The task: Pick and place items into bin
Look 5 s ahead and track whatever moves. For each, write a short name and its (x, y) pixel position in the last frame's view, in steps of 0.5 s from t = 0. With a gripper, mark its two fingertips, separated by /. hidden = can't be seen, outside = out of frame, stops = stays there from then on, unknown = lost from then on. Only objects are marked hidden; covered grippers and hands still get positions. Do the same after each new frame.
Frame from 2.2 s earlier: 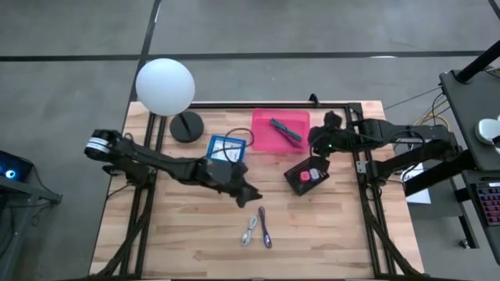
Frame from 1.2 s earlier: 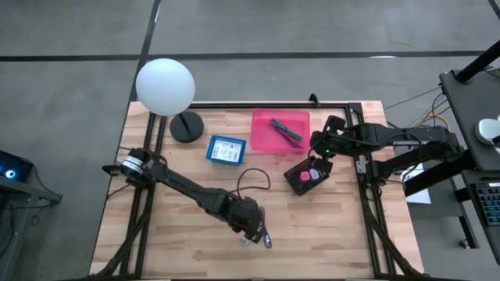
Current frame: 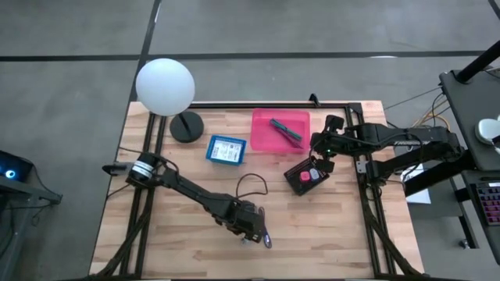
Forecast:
white coiled cable: (249, 231) (249, 231) (258, 224) (267, 217) (279, 198) (285, 186) (286, 184) (286, 183) (287, 180) (287, 179) (288, 166)
robot's left gripper: (244, 233)/(252, 237) (244, 237)/(251, 240) (244, 238)/(245, 238) (254, 227)/(255, 228) (285, 199)/(285, 200) (287, 189)/(287, 190) (286, 188)/(287, 189) (287, 186)/(287, 187) (287, 185)/(287, 186) (287, 184)/(287, 185) (284, 180)/(289, 188)
robot's right gripper: (315, 144)/(316, 141) (316, 143)/(317, 140) (322, 139)/(323, 137) (326, 145)/(326, 142) (321, 174)/(318, 167) (303, 177)/(298, 163) (291, 179)/(286, 165) (289, 177)/(286, 167) (288, 176)/(286, 169) (287, 173)/(287, 173) (287, 162)/(287, 162)

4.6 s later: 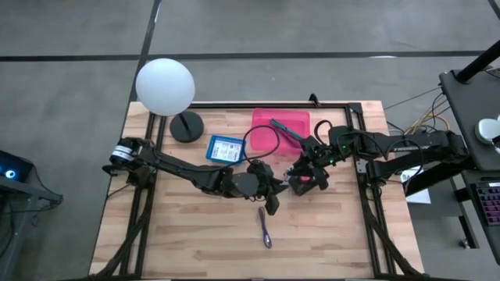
white coiled cable: (287, 179) (289, 163) hidden hidden hidden (281, 120) stops
robot's left gripper: (287, 184)/(287, 185) (284, 182)/(288, 190) (279, 185)/(284, 193) (276, 176)/(281, 184) (276, 177)/(280, 185) (275, 178)/(280, 185) (275, 185)/(281, 190) (263, 204)/(271, 206) (253, 208)/(262, 208) (255, 212)/(263, 212) (259, 215)/(267, 215)
robot's right gripper: (287, 173)/(287, 173) (288, 158)/(288, 158) (297, 128)/(297, 128) (299, 124)/(299, 123) (296, 119)/(297, 117) (297, 115)/(300, 108) (314, 110)/(317, 104) (321, 119)/(324, 114) (318, 121)/(321, 116) stops

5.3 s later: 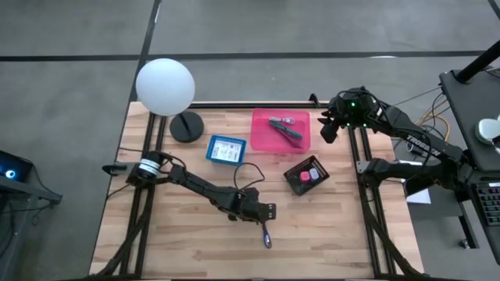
purple coiled cable: (265, 228) (263, 229) (257, 232) (269, 198) (275, 152) (278, 144) (281, 137) stops
robot's left gripper: (259, 216)/(267, 215) (259, 219)/(261, 219) (261, 221)/(261, 221) (278, 196)/(278, 196) (276, 127)/(276, 127) (272, 112)/(272, 112) (274, 118)/(276, 122) (277, 131)/(277, 134) (239, 135)/(239, 136) (203, 143)/(203, 143) (196, 153)/(196, 153)
robot's right gripper: (317, 120)/(320, 116) (318, 119)/(320, 116) (317, 118)/(319, 115) (317, 118)/(319, 115) (317, 118)/(319, 116) (317, 118)/(319, 116) (317, 118)/(319, 116) (309, 120)/(310, 118) (295, 126)/(295, 123) (294, 132)/(294, 129) (284, 127)/(284, 124)

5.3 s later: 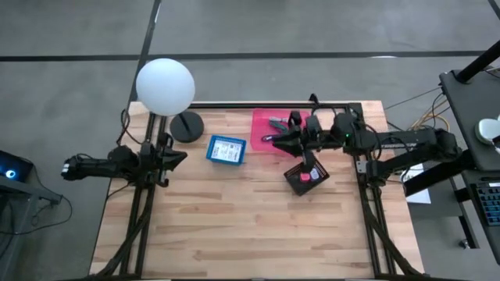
robot's left gripper: (190, 156)/(190, 156) (191, 159)/(191, 159) (191, 160)/(191, 160) (192, 159)/(192, 159) (196, 162)/(196, 162) stops
robot's right gripper: (272, 142)/(272, 139) (278, 161)/(278, 161) (311, 159)/(311, 159) (324, 155)/(324, 155) (317, 165)/(317, 165) stops

